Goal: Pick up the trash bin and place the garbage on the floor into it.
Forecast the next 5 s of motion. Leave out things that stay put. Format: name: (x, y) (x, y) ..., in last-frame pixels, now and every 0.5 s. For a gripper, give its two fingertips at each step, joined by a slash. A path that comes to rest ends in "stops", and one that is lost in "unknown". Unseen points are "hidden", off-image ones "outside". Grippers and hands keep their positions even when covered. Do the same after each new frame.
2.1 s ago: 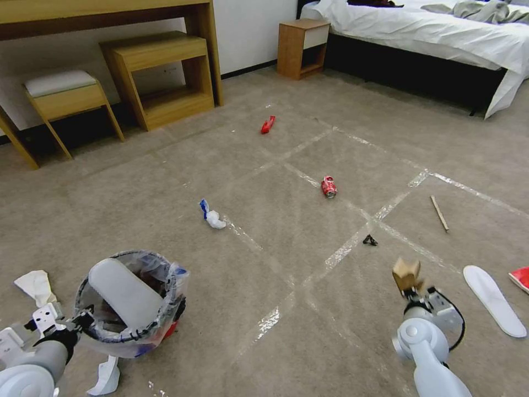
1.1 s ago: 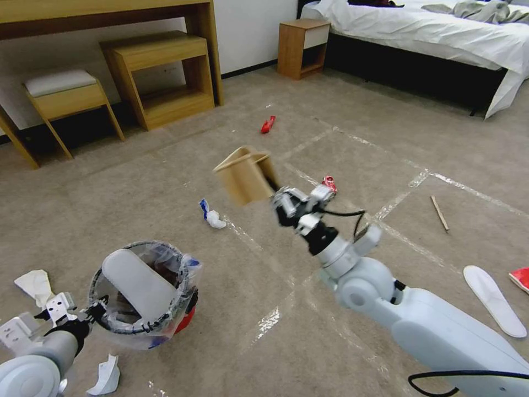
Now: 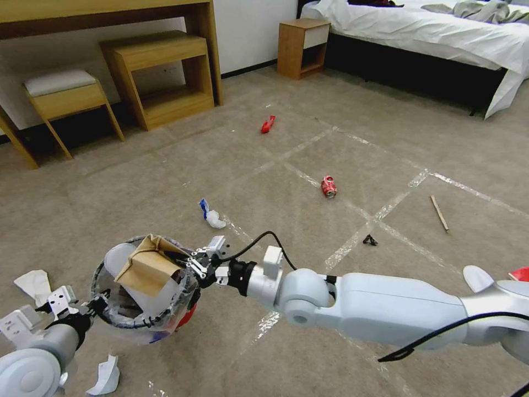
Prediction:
trash bin with plastic liner: (145, 290) (145, 290) (145, 289) (145, 289) (145, 290) (144, 291) (144, 292) (143, 293) (140, 292) (136, 289) (133, 288)
brown paper bag: (151, 265) (138, 270) (133, 273) (139, 270) (145, 274) (153, 286) (157, 294) (158, 294) (156, 293) (151, 291) (148, 290)
white slipper: (141, 280) (141, 280) (141, 280) (141, 280) (139, 280) (136, 282) (134, 283) (133, 284) (130, 284) (124, 282) (120, 281)
robot's left gripper: (108, 292)/(109, 292) (108, 292)/(108, 292) (108, 291)/(109, 291) (108, 291)/(109, 290) (108, 291)/(109, 291) (107, 293)/(107, 292) (107, 293)/(108, 293) (107, 296)/(107, 295) (103, 296)/(104, 295) (98, 293)/(99, 292) (93, 291)/(94, 290)
robot's right gripper: (171, 251)/(170, 251) (155, 257)/(155, 257) (145, 259)/(145, 259) (153, 257)/(153, 257) (156, 258)/(156, 258) (156, 257)/(146, 272) (161, 248)/(140, 283) (146, 245)/(120, 282) (140, 129)/(95, 150) (324, 54)/(294, 49) (472, 107)/(434, 103)

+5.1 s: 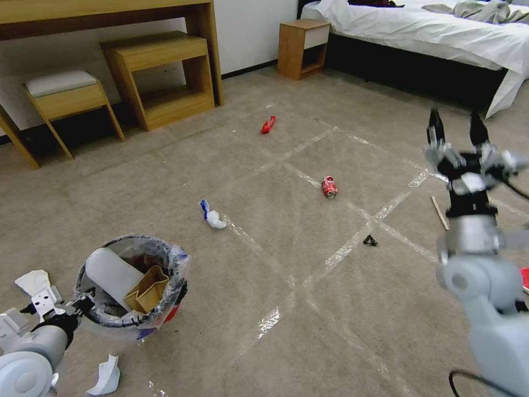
white and blue plastic bag: (212, 216) (212, 216) (212, 216) (212, 217) (212, 218) (212, 222) (212, 226) (210, 231) (209, 239) (207, 249) (206, 260)
robot's right gripper: (479, 124)/(437, 121) (456, 206)/(412, 200) (437, 218)/(395, 214) (435, 218)/(393, 215) (436, 219)/(394, 216) (427, 221)/(386, 218) (423, 222)/(383, 219) (419, 222)/(380, 219) (417, 221)/(378, 218) stops

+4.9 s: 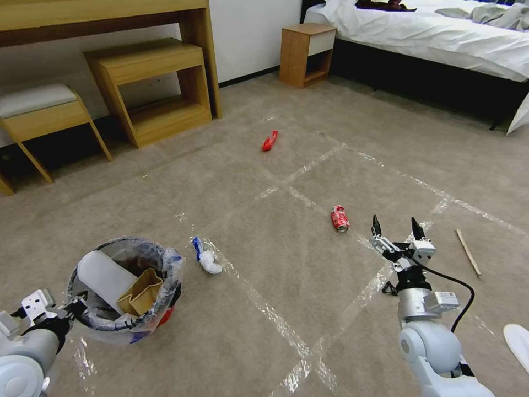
white and blue plastic bag: (207, 257) (204, 270) (203, 284) (201, 296) stops
robot's left gripper: (85, 294)/(86, 294) (81, 296)/(81, 296) (79, 297)/(80, 297) (82, 297)/(82, 296) (81, 298)/(82, 297) stops
robot's right gripper: (414, 220)/(376, 217) (411, 219)/(374, 216) (410, 220)/(373, 217) (406, 219)/(369, 218) (399, 220)/(363, 218) (376, 207)/(343, 209) (303, 217)/(275, 222) (262, 258)/(232, 265) (254, 291)/(225, 303) (244, 285)/(216, 296) (223, 281)/(193, 293)

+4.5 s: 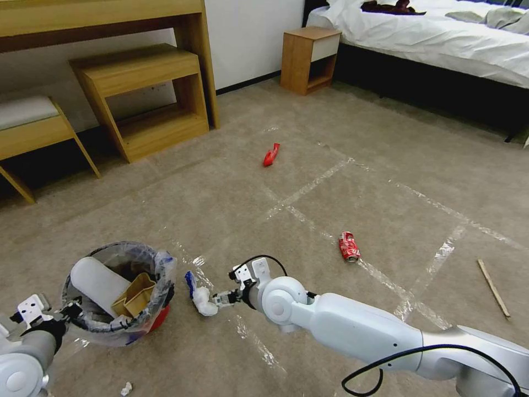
robot's right gripper: (244, 285)/(216, 296) (223, 281)/(193, 293) (227, 280)/(199, 291) (224, 281)/(197, 290) (228, 281)/(203, 290) (225, 285)/(202, 293) (218, 292)/(196, 300) (210, 295)/(196, 300) (208, 297)/(199, 301) (212, 297)/(203, 300) (205, 302)/(204, 302)

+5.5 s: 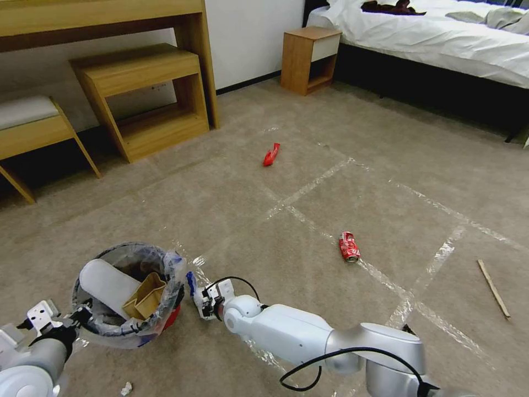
trash bin with plastic liner: (129, 295) (127, 295) (125, 295) (127, 295) (131, 294) (138, 287) (141, 283) (141, 280) stops
brown paper bag: (145, 296) (143, 296) (141, 297) (143, 297) (146, 295) (152, 290) (155, 286) stops
white and blue plastic bag: (199, 297) (225, 268) (251, 239) (264, 213) (249, 190) (217, 183) (174, 200) (149, 234) (135, 261) (124, 261) (125, 259)
white slipper: (113, 290) (112, 290) (110, 289) (113, 289) (117, 287) (124, 279) (127, 274) (126, 270) (126, 268) (128, 268) (130, 270)
robot's left gripper: (90, 302)/(90, 301) (86, 301)/(87, 301) (87, 301)/(87, 300) (89, 300)/(89, 300) (91, 296)/(92, 296) (100, 286)/(100, 286) (104, 281)/(105, 281) (102, 279)/(102, 279) (103, 276)/(103, 275) (106, 277)/(106, 277) (108, 277)/(108, 277)
robot's right gripper: (204, 304)/(204, 304) (219, 279)/(219, 279) (248, 254)/(248, 254) (268, 225)/(268, 225) (258, 201)/(258, 201) (225, 202)/(225, 202) (187, 211)/(187, 211) (165, 256)/(165, 257) (152, 274)/(152, 274) (132, 275)/(132, 275) (139, 269)/(139, 269)

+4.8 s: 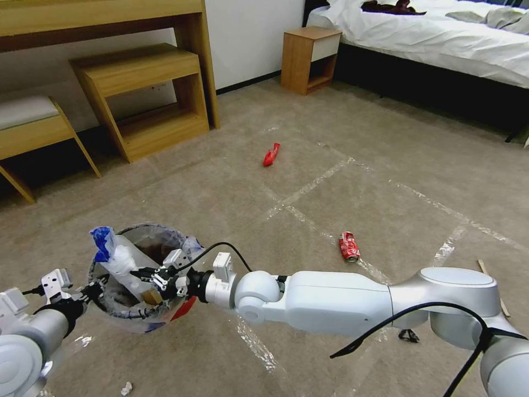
trash bin with plastic liner: (145, 279) (145, 280) (139, 280) (139, 281) (140, 283) (138, 285) (136, 283) (127, 282) (123, 282) (125, 285) (126, 289)
brown paper bag: (158, 283) (157, 286) (151, 285) (152, 286) (152, 287) (152, 289) (149, 289) (141, 287) (137, 288) (138, 292) (140, 296)
white and blue plastic bag: (122, 260) (130, 258) (121, 256) (137, 267) (146, 275) (149, 279) (145, 277) (137, 276) (134, 276) (136, 280) (136, 285)
white slipper: (129, 269) (131, 273) (123, 272) (123, 274) (122, 275) (122, 278) (118, 275) (108, 275) (104, 275) (105, 279) (107, 284)
robot's left gripper: (107, 277)/(107, 277) (108, 277)/(109, 277) (108, 277)/(108, 277) (104, 278)/(104, 278) (104, 281)/(104, 280) (104, 283)/(104, 282) (100, 281)/(100, 281) (92, 277)/(92, 277) (83, 282)/(84, 282) (87, 286)/(87, 285) (88, 291)/(88, 291)
robot's right gripper: (135, 272)/(135, 272) (143, 267)/(143, 267) (144, 263)/(137, 271) (153, 254)/(132, 278) (150, 249)/(123, 281) (126, 207)/(91, 238) (185, 100)/(150, 114) (383, 50)/(355, 46) (428, 79)/(396, 77) (455, 161)/(423, 154) (474, 296)/(439, 271)

